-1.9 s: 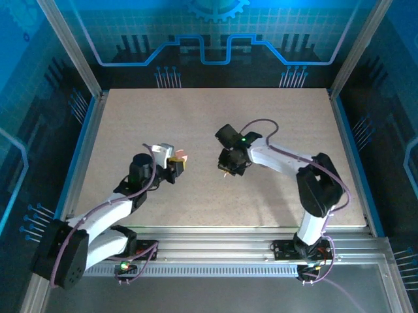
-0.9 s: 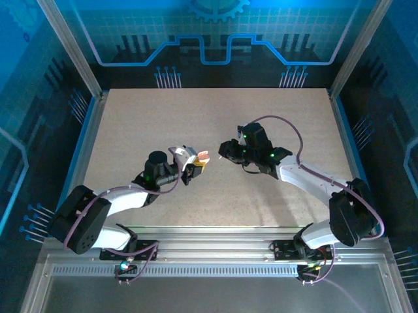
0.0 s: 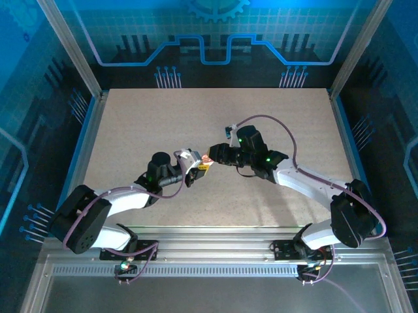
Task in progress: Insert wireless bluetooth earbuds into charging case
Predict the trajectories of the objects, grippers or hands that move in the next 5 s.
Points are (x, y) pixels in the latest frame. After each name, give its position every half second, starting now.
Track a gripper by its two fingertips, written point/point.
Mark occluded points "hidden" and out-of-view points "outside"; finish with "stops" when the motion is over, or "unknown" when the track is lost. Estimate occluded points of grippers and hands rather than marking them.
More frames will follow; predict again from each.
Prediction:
robot's right gripper: (209, 153)/(212, 154) (209, 152)/(212, 153) (208, 152)/(211, 153) (208, 153)/(213, 154) (212, 150)/(219, 150) (213, 157)/(220, 156) (206, 157)/(212, 158) stops

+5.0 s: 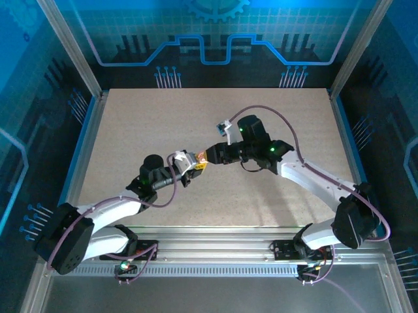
pink wireless earbud: (206, 156) (222, 154) (226, 154) (226, 154) (226, 154) (226, 156) (225, 158) stops
robot's left gripper: (203, 160)/(205, 163) (200, 163)/(203, 166) (199, 163)/(201, 165) (197, 163)/(200, 165) stops
robot's right gripper: (205, 155)/(211, 155) (219, 147)/(226, 148) (221, 145)/(229, 146) (224, 145)/(232, 146) (223, 149)/(230, 150) (219, 152)/(226, 153) (215, 154)/(221, 154) (211, 160)/(216, 160) (217, 153)/(223, 151) (225, 155)/(232, 150) (224, 159)/(230, 153)

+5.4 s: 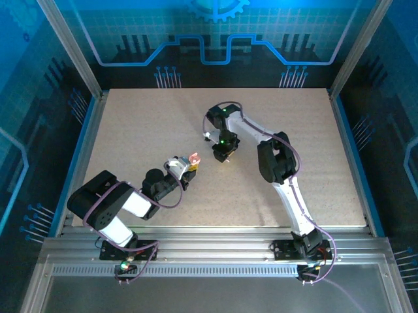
pink earbud charging case: (195, 160) (195, 160) (195, 160) (199, 164) (204, 168) (204, 168) (203, 167) (202, 165) (201, 164) (201, 163) (200, 160)
robot's left gripper: (194, 162)/(196, 165) (194, 162)/(196, 165) (194, 163)/(197, 165) (199, 165)/(201, 168) (204, 171)/(206, 174) (204, 170)/(206, 173) (204, 169)/(206, 172) (204, 167)/(206, 170) (203, 166)/(206, 168) (203, 165)/(206, 168) (202, 162)/(205, 164)
robot's right gripper: (223, 161)/(229, 157) (224, 161)/(228, 158) (224, 160)/(228, 158) (222, 159)/(226, 157) (213, 158)/(217, 158) (210, 162)/(214, 161) (207, 159)/(211, 159) (204, 162)/(208, 161) (203, 160)/(207, 159) (201, 157)/(205, 156) (201, 155)/(205, 155)

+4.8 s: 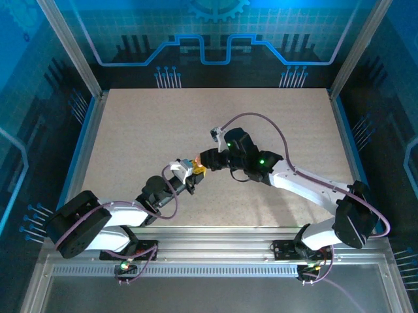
pink wireless earbud: hidden hidden hidden hidden hidden hidden hidden (199, 154) (202, 158) (204, 162) (207, 167)
robot's right gripper: (201, 157)/(205, 156) (201, 154)/(205, 154) (199, 150)/(203, 149) (198, 149)/(202, 149) (200, 149)/(204, 148) (200, 150)/(205, 149) (197, 151)/(205, 148) (202, 148)/(208, 146) (210, 152)/(215, 152) (213, 158)/(218, 158) (228, 151)/(235, 148)

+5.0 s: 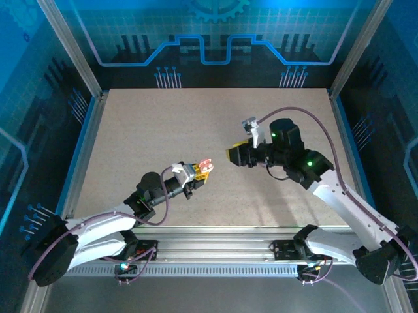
pink earbud charging case: (206, 166) (212, 170) (214, 171) (216, 171) (216, 171) (216, 171) (216, 171) (217, 171) (217, 171) stops
pink wireless earbud: (207, 166) (214, 170) (216, 171) (217, 171) (218, 171) (218, 171) (218, 171) hidden hidden hidden hidden
robot's left gripper: (205, 169)/(208, 172) (211, 173)/(212, 176) (213, 174)/(214, 178) (214, 174)/(215, 178) (215, 174)/(216, 178) (215, 174)/(216, 178) (215, 173)/(216, 178) (215, 172)/(216, 176) (216, 171)/(217, 176) (217, 169)/(218, 173) (220, 170)/(221, 174)
robot's right gripper: (227, 151)/(234, 148) (236, 164)/(243, 149) (241, 173)/(242, 156) (241, 180)/(240, 162) (231, 182)/(228, 165) (225, 183)/(221, 168) (224, 182)/(220, 168) (227, 180)/(223, 166) (234, 174)/(233, 162) (235, 176)/(237, 159) (228, 178)/(227, 165)

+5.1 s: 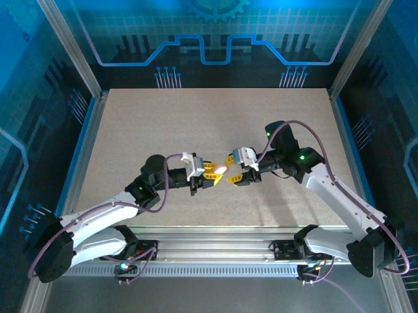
pink earbud charging case: (220, 170) (221, 173) (224, 170) (227, 167) (229, 161) (229, 152) (230, 149) (237, 155) (241, 163) stops
robot's left gripper: (220, 170)/(221, 175) (221, 174)/(222, 178) (218, 165)/(222, 181) (208, 158)/(217, 176) (202, 152)/(216, 168) (193, 145)/(210, 157) (189, 146)/(206, 157) stops
robot's right gripper: (227, 179)/(225, 166) (226, 178)/(224, 172) (226, 177)/(225, 173) (230, 173)/(230, 170) (235, 161)/(236, 158) (233, 153)/(234, 152) (234, 150)/(236, 149) (241, 157)/(243, 157) (243, 164)/(245, 164) (246, 164)/(249, 163) (246, 164)/(251, 164)

